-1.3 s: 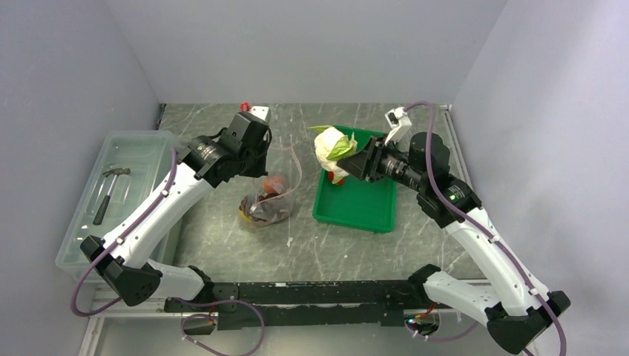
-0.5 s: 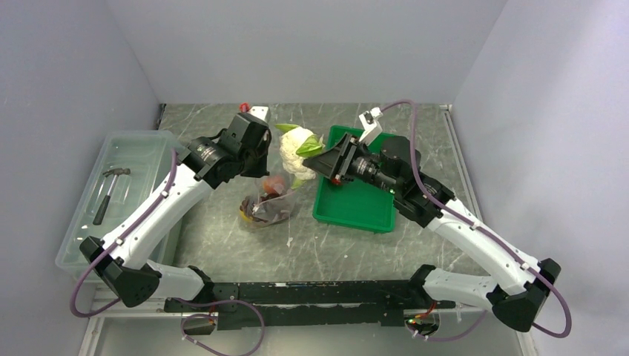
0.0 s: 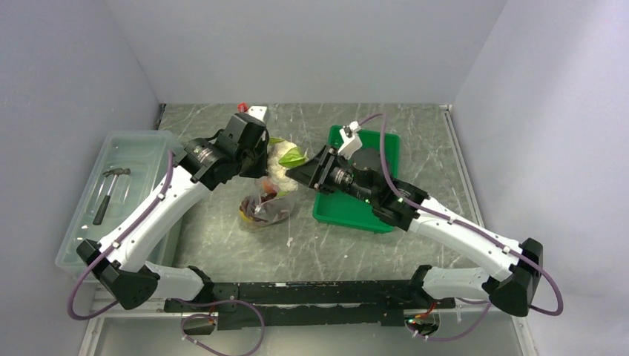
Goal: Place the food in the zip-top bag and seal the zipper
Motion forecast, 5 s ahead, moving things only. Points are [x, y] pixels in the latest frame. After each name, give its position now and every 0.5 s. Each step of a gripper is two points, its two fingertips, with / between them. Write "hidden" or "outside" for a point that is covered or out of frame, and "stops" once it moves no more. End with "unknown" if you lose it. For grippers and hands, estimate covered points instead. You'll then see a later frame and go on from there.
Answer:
white cauliflower with green leaves: [283, 163] [280, 171] [277, 178] [276, 185] [276, 188] [275, 188] [275, 188] [275, 185] [283, 178] [268, 181] [262, 190]
clear zip-top bag with pink zipper: [269, 188] [268, 190] [267, 191] [266, 193] [267, 193] [267, 193] [266, 193] [266, 190] [281, 178] [273, 170] [265, 179]
dark purple grapes: [263, 209] [262, 209] [261, 209] [259, 209] [258, 208] [258, 208] [257, 208] [257, 207] [280, 206] [268, 197] [245, 203]
yellow toy fruit: [250, 212] [249, 212] [248, 212] [246, 211] [246, 209] [246, 209] [245, 209] [245, 208] [284, 217] [267, 208] [241, 209]
pink peach: [270, 187] hidden hidden hidden hidden hidden hidden hidden hidden [277, 164] [257, 174]
robot's left gripper: [264, 168]/[264, 168] [263, 168]/[263, 168] [264, 170]/[264, 170] [264, 170]/[264, 170] [264, 171]/[264, 171] [264, 171]/[264, 171] [264, 171]/[264, 171] [263, 172]/[263, 172] [254, 164]/[254, 164] [249, 156]/[249, 156] [248, 157]/[248, 157]
robot's right gripper: [288, 172]/[295, 175] [280, 190]/[289, 192] [272, 195]/[292, 195] [285, 184]/[305, 183] [304, 197]/[313, 196] [295, 198]/[303, 198] [291, 201]/[298, 201] [294, 196]/[294, 196] [295, 160]/[295, 160] [298, 155]/[298, 155] [295, 171]/[295, 171]

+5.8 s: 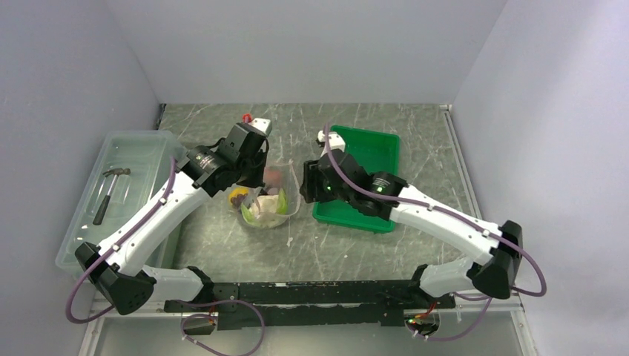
red-orange mango: hidden [336, 170] [336, 170] [336, 170] [336, 170] [336, 170] [339, 170] [344, 169] [336, 163] [314, 181] [295, 188]
robot's right gripper: [302, 189]/[317, 186] [334, 160]/[359, 158] [348, 170]/[371, 170] [339, 176]/[361, 176] [334, 174]/[354, 175] [330, 183]/[349, 182] [332, 177]/[346, 176] [338, 180]/[350, 180] [339, 178]/[352, 176] [323, 199]/[333, 195] [297, 204]/[306, 200]

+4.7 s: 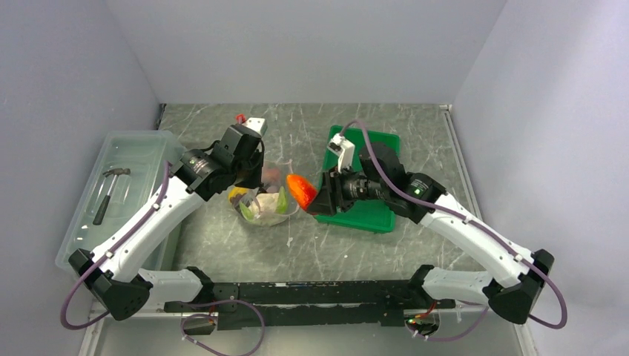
white cauliflower with green leaves: [264, 206] [265, 206] [265, 206] [266, 205] [268, 203] [268, 202] [270, 202] [272, 199] [274, 199] [275, 200] [278, 204]
red-orange mango: [302, 191] [289, 185] [278, 183] [274, 181] [274, 179] [274, 178] [270, 175] [270, 169] [269, 170] [269, 171] [268, 178]
dark purple grapes: [249, 197] [249, 197] [249, 199] [249, 199] [250, 199] [251, 202] [254, 210] [255, 205] [257, 209] [263, 216] [276, 229]
yellow toy fruit: [238, 195] [238, 195] [238, 197] [238, 197] [238, 197] [240, 200] [246, 209] [245, 204] [249, 211] [254, 221] [275, 241]
pink peach: [270, 177] [270, 177] [269, 177] [269, 176] hidden hidden hidden hidden hidden hidden [262, 201]
robot's left gripper: [260, 178]/[260, 178] [260, 178]/[260, 178] [260, 179]/[260, 179] [261, 179]/[261, 179] [262, 177]/[262, 177] [262, 173]/[262, 173] [260, 166]/[260, 166] [260, 162]/[260, 162] [260, 163]/[260, 163] [260, 167]/[260, 167] [246, 167]/[261, 162]
robot's right gripper: [308, 208]/[317, 203] [289, 198]/[299, 197] [278, 193]/[289, 195] [267, 185]/[284, 188] [280, 179]/[297, 179] [282, 204]/[301, 198] [271, 205]/[293, 197] [262, 199]/[283, 192] [273, 195]/[279, 193] [278, 192]/[280, 191] [283, 196]/[285, 194]

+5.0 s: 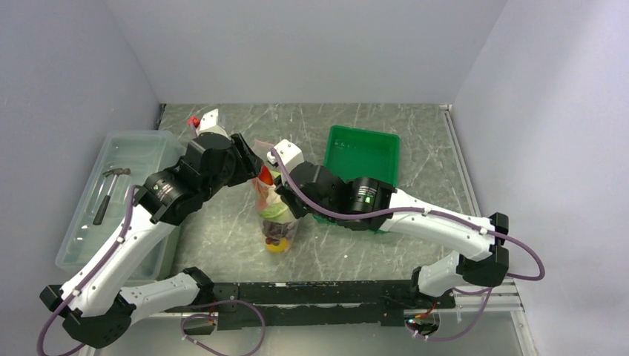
white cauliflower with green leaves: [278, 205] [281, 217] [281, 235] [281, 245] [285, 242] [287, 235] [285, 234] [281, 233] [278, 236] stops
red-orange mango: [268, 179] [254, 209] [252, 241] [253, 255] [256, 254] [258, 256] [265, 258] [261, 257] [255, 258] stops
clear zip-top bag with pink zipper: [276, 198] [277, 225] [276, 246] [276, 251] [278, 247] [278, 243] [282, 242] [277, 241] [272, 242] stops
dark purple grapes: [277, 230] [289, 244] [303, 260] [307, 267] [311, 261] [312, 249] [315, 238] [310, 237] [307, 243] stops
yellow toy fruit: [277, 243] [297, 256] [311, 269] [314, 276] [320, 270] [319, 257] [322, 244] [316, 244] [310, 252] stops
pink peach: [262, 201] [267, 231] [272, 259] [272, 271] [276, 271] [278, 269] [281, 266] [274, 266] [268, 270] [264, 270] [263, 267]
robot's left gripper: [245, 166]/[261, 161] [237, 163]/[261, 162] [254, 171]/[274, 187] [285, 192]/[291, 218] [291, 206]/[290, 233] [289, 209]/[290, 233] [284, 211]/[286, 219] [282, 213]/[282, 213] stops
robot's right gripper: [284, 197]/[286, 195] [286, 207]/[288, 204] [293, 225]/[293, 222] [295, 234]/[296, 231] [296, 226]/[297, 223] [294, 214]/[294, 212] [297, 210]/[297, 208] [298, 211]/[299, 208] [307, 222]/[311, 200] [305, 227]/[310, 201] [294, 213]/[297, 197]

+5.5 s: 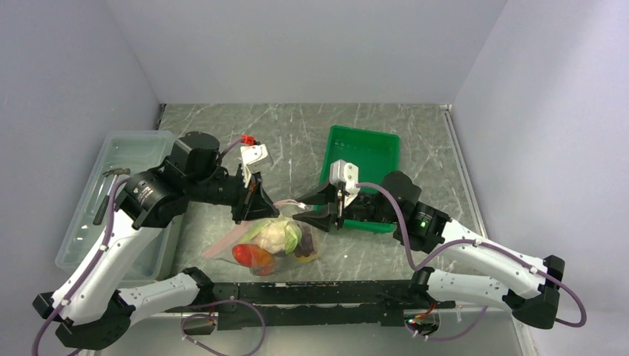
white cauliflower with green leaves: [276, 236] [277, 237] [279, 236] [283, 236] [290, 243] [289, 246] [289, 248] [286, 246] [286, 245] [287, 244] [293, 239]
red-orange mango: [252, 256] [252, 257] [253, 255] [255, 254] [265, 262] [267, 267] [267, 269] [265, 268] [264, 268] [265, 268] [274, 263]
clear zip-top bag with pink zipper: [269, 241] [270, 242] [271, 241] [275, 241] [284, 248] [285, 252] [285, 253] [283, 252] [283, 252] [284, 251] [291, 245]
dark purple grapes: [304, 243] [305, 246] [308, 244] [312, 245] [322, 252] [322, 254] [322, 253] [321, 252] [320, 251] [321, 248] [327, 241]
yellow toy fruit: [307, 252] [309, 255] [314, 254] [319, 255] [332, 260] [332, 259] [332, 258] [330, 257] [330, 256] [330, 253] [337, 245]
pink peach: [262, 267] [266, 270] [269, 266] [275, 265] [287, 272] [289, 276] [289, 276] [288, 275] [288, 274] [288, 274] [296, 268]
robot's left gripper: [279, 213]/[279, 213] [279, 213]/[279, 213] [278, 213]/[278, 213] [278, 213]/[278, 213] [278, 208]/[280, 215] [288, 205]/[289, 221] [294, 202]/[295, 217] [295, 206]/[296, 216] [295, 211]/[295, 212] [295, 209]/[295, 210] [294, 206]/[294, 207]
robot's right gripper: [292, 215]/[294, 202] [293, 211]/[293, 211] [293, 214]/[293, 214] [298, 214]/[298, 214] [301, 222]/[301, 222] [299, 228]/[299, 228] [297, 228]/[297, 228] [294, 224]/[294, 224] [293, 223]/[293, 223] [294, 219]/[294, 219] [301, 212]/[301, 212]

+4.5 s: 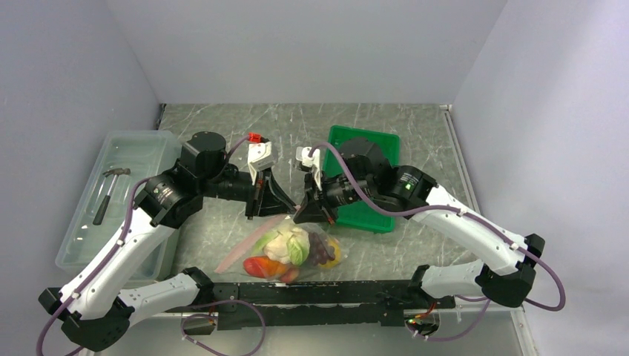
white cauliflower with green leaves: [287, 244] [294, 238] [304, 232] [315, 219] [324, 210] [334, 192] [340, 185] [340, 184] [334, 185] [319, 193] [313, 208]
red-orange mango: [265, 267] [274, 263] [283, 257] [294, 242] [303, 233] [313, 217] [318, 207] [317, 206] [311, 206] [292, 210] [287, 229]
clear zip-top bag with pink zipper: [284, 251] [292, 244] [301, 236] [313, 223] [323, 213] [334, 197] [341, 190] [341, 189] [337, 190] [324, 197] [310, 212]
dark purple grapes: [321, 248] [328, 240] [337, 235] [349, 220] [358, 212] [369, 197] [375, 191] [375, 190] [369, 193] [350, 204] [346, 216]
yellow toy fruit: [330, 253] [338, 244] [349, 240] [361, 224] [369, 219] [378, 205] [384, 199] [384, 198] [378, 200] [362, 214] [356, 224]
pink peach: [288, 274] [297, 268] [307, 263] [319, 248] [328, 242] [337, 226] [342, 222] [341, 220] [335, 219] [316, 226] [310, 242]
robot's left gripper: [295, 209]/[295, 210] [294, 206]/[294, 207] [292, 206]/[292, 207] [290, 204]/[290, 205] [287, 204]/[287, 205] [281, 202]/[282, 203] [276, 204]/[277, 205] [274, 202]/[274, 203] [271, 196]/[277, 208] [276, 174]/[288, 195] [288, 174]/[297, 195]
robot's right gripper: [295, 219]/[295, 219] [302, 211]/[302, 211] [312, 203]/[312, 203] [324, 189]/[324, 189] [335, 174]/[335, 174] [348, 157]/[348, 157] [358, 144]/[358, 144] [359, 143]/[359, 143] [353, 145]/[353, 145] [336, 157]/[336, 157] [328, 172]/[328, 172]

